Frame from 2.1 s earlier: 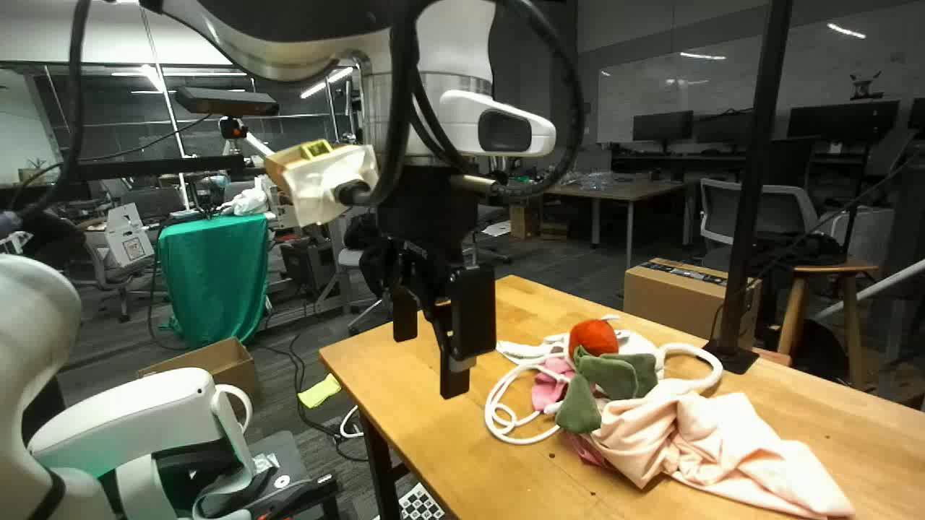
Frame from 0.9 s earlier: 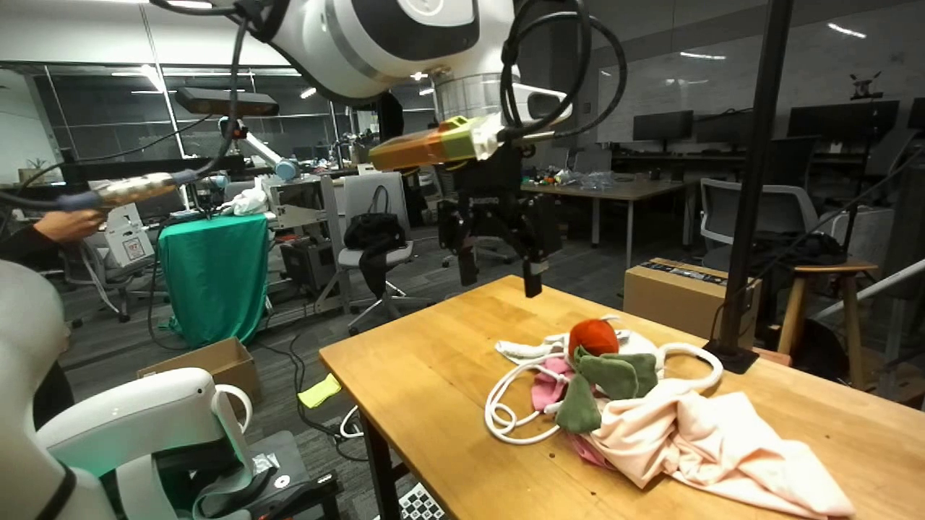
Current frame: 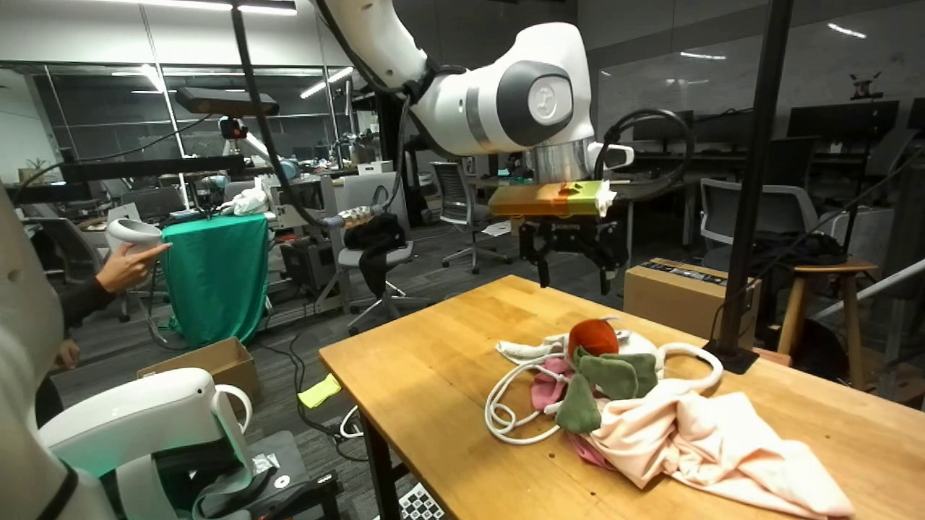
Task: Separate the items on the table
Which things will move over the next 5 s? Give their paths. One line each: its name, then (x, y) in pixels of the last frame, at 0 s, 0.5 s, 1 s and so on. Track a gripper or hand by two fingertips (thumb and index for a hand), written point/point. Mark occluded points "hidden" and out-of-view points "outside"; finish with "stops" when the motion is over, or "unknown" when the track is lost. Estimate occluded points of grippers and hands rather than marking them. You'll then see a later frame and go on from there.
red plush radish with green leaves: (601, 373) (601, 374) (606, 378) (609, 381) (610, 384) (624, 373) (674, 358) (779, 401) (896, 488) hidden hidden
white VR controller: (133, 241) (136, 260) (132, 271) (125, 267) (116, 255) (90, 232) (69, 220) hidden hidden hidden hidden
hand on the right: (130, 244)/(169, 246) (134, 263)/(173, 264) (131, 274)/(169, 275) (122, 270)/(159, 272) (111, 259)/(148, 261) (90, 235)/(118, 235) (69, 222)/(90, 222) outside outside outside outside
hand on the left: (78, 350)/(72, 367) (82, 350)/(75, 367) (84, 351)/(77, 367) (89, 351)/(82, 367) (94, 351)/(88, 367) (102, 352)/(96, 369) (107, 355)/(100, 372) stops
gripper: (605, 293)/(549, 287) (601, 328)/(548, 317) (615, 345)/(561, 334) (626, 360)/(576, 353) (617, 361)/(597, 359) (628, 346)/(617, 344) (688, 309)/(675, 310) (804, 350)/(787, 349) outside outside outside

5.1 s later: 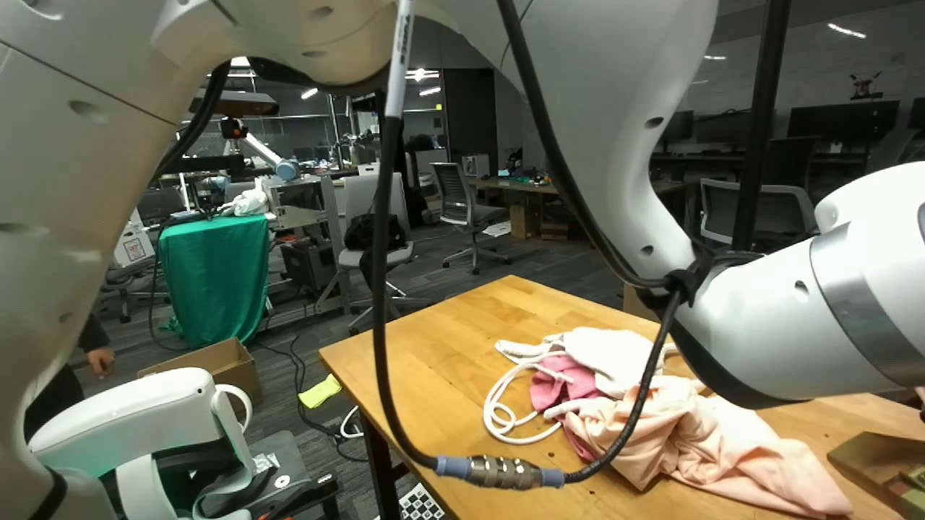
peach cloth: (705, 446) (705, 446) (705, 446) (705, 446) (705, 446) (705, 449) (705, 453) (731, 447) (761, 439) (801, 417) (854, 393)
hand on the left: (113, 360)/(104, 377) (112, 360)/(103, 377) (98, 364)/(87, 381) (96, 360)/(85, 377) (93, 356)/(83, 372) outside (94, 357)/(85, 376) stops
gripper: outside outside outside (812, 444)/(743, 409) (713, 428)/(654, 391) (708, 465)/(647, 417) (695, 483)/(647, 443) (685, 460)/(672, 450) (731, 418)/(726, 415) (799, 345)/(793, 343) (919, 313)/(911, 311)

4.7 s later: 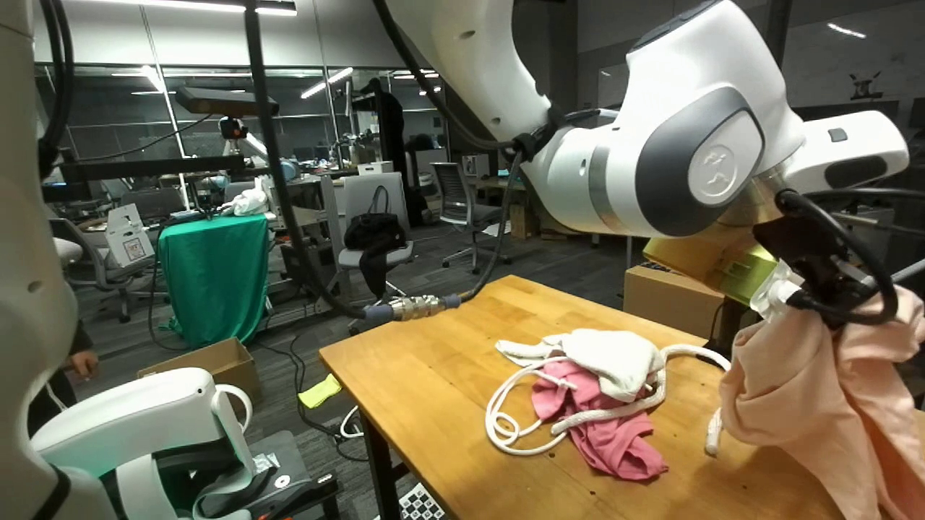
peach cloth: (824, 399) (881, 388) (861, 462) (856, 470) stops
white VR controller: (61, 254) (69, 283) (69, 298) hidden (78, 235) (105, 235) (131, 253) (146, 271) (150, 279) (152, 285) (148, 279)
hand on the right: outside (52, 293)/(65, 302) (46, 309)/(61, 318) outside (72, 240)/(106, 237) (99, 241)/(143, 239) (125, 256)/(170, 256) (142, 273)/(183, 273) (146, 281)/(183, 283) (147, 288)/(181, 292) (142, 282)/(176, 287)
hand on the left: (98, 361)/(88, 378) (100, 361)/(90, 378) (100, 361)/(91, 378) (100, 361)/(91, 378) outside (84, 370)/(75, 387) (78, 369)/(68, 386) (73, 368)/(63, 385) outside outside (77, 370)/(67, 386)
gripper: (839, 323)/(833, 320) outside outside outside/(899, 368) (811, 355)/(741, 347) (687, 313)/(628, 312) (627, 316)/(573, 314) (618, 340)/(565, 337) (631, 354)/(578, 350) (638, 368)/(586, 362) (629, 373)/(601, 370)

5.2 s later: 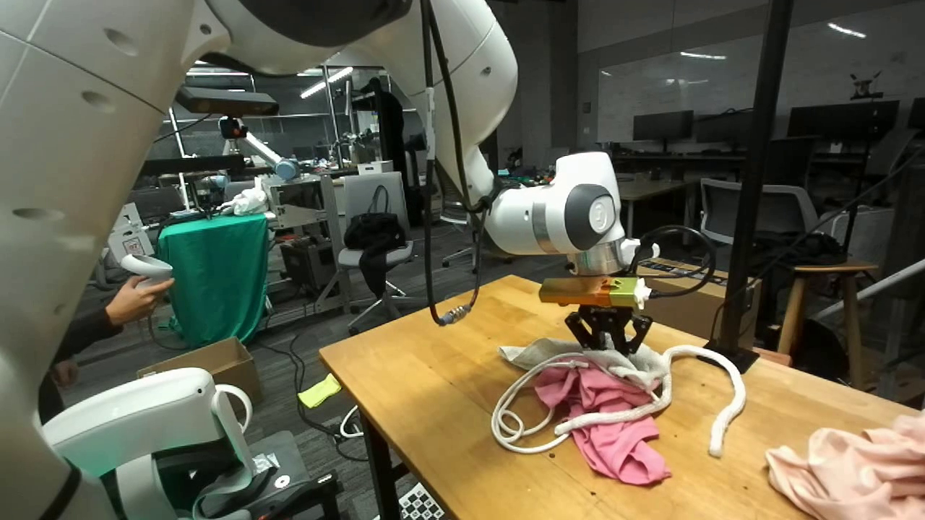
white towel: (593, 361) (593, 354) (580, 320) (553, 290) (518, 283) (492, 280) (485, 274) (493, 271) (499, 296) stops
pink cloth: (604, 419) (604, 413) (594, 390) (563, 355) (534, 341) (515, 331) (506, 324) (497, 318) (496, 327) stops
thin white coiled cord: (538, 406) (540, 400) (534, 381) (514, 354) (490, 344) (477, 341) (470, 334) (462, 325) (460, 335) stops
thick white rope: (668, 397) (668, 397) (665, 394) (656, 385) (647, 381) (640, 378) (637, 378) stops
white VR controller: (144, 274) (132, 241) (137, 214) (153, 203) (166, 199) (191, 190) (203, 190) (203, 198) (178, 214) (148, 233) (150, 254)
hand on the right: (139, 277)/(173, 282) (128, 242)/(160, 240) (141, 214)/(168, 209) (154, 206)/(179, 200) (165, 202)/(189, 197) (190, 191)/(213, 189) (202, 192)/(226, 189) (205, 201)/(231, 192) (177, 218)/(210, 213) (143, 237)/(182, 238) (144, 260)/(182, 261)
gripper: (623, 372)/(607, 370) (616, 356)/(610, 355) (597, 303)/(591, 303) (562, 272)/(557, 272) (520, 267)/(515, 267) (496, 266)/(492, 266) (479, 255)/(475, 256) (491, 249)/(484, 249) (525, 254)/(499, 256) (559, 279)/(524, 283) (598, 316)/(559, 312)

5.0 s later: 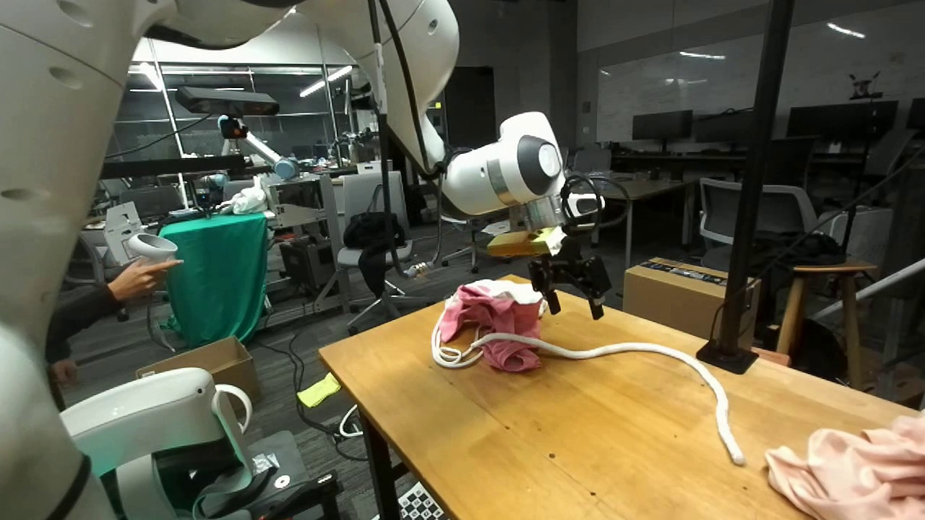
thick white rope: (632, 376) (632, 376) (632, 376) (632, 376) (632, 376) (632, 376) (637, 378) (651, 386) (669, 394) (681, 397) (681, 389)
white VR controller: (150, 254) (167, 272) (181, 279) (190, 286) (186, 292) (178, 293) (166, 295) (153, 301) (155, 298) stops
hand on the right: (144, 260)/(182, 261) (159, 278)/(196, 279) (174, 284)/(210, 286) (182, 291)/(218, 293) (177, 297)/(211, 300) (170, 296)/(202, 301) (157, 299)/(189, 304) (146, 305)/(177, 310) (153, 301)/(180, 300) (159, 297)/(184, 292) (163, 295)/(188, 288)
hand on the left: (77, 370)/(67, 384) (70, 372)/(60, 390) (64, 379)/(55, 396) (61, 385)/(53, 401) (63, 387)/(55, 402) (66, 387)/(57, 403) stops
gripper: (598, 316)/(559, 312) (599, 337)/(562, 323) (591, 350)/(555, 332) (583, 358)/(549, 340) (590, 367)/(555, 349) (587, 362)/(568, 353) (591, 363)/(587, 361) (626, 385)/(620, 383) (660, 396)/(653, 396) (672, 362)/(666, 364) (665, 340)/(660, 342)

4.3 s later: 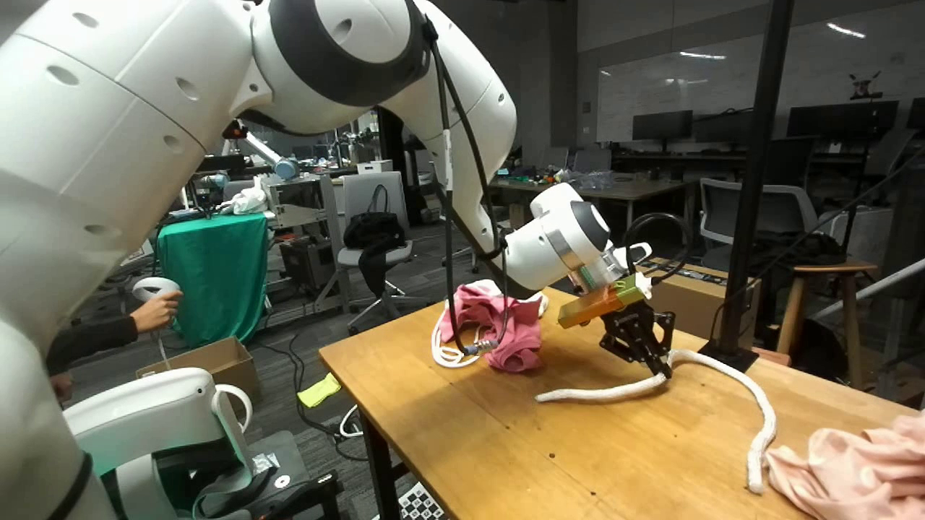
thick white rope: (681, 400) (681, 392) (681, 384) (680, 378) (678, 385) stops
white VR controller: (156, 296) (159, 295) (162, 293) (162, 286) (151, 259) (141, 235) (135, 227) (130, 220) (147, 220) (161, 222) (172, 230)
hand on the right: (158, 298)/(182, 293) (162, 295)/(187, 290) (166, 293)/(191, 286) (166, 286)/(192, 278) (151, 260)/(179, 253) (138, 237)/(168, 231) (132, 230)/(165, 225) (126, 224)/(161, 219) (143, 225)/(175, 216) (159, 228)/(189, 215) (171, 235)/(200, 226)
gripper: (669, 374)/(663, 376) (666, 343)/(661, 346) (661, 336)/(656, 338) (659, 334)/(653, 337) (669, 336)/(640, 344) (646, 325)/(603, 331) (599, 318)/(554, 321) (558, 324)/(511, 327) (530, 304)/(487, 310) (506, 291)/(466, 297) (497, 292)/(458, 298)

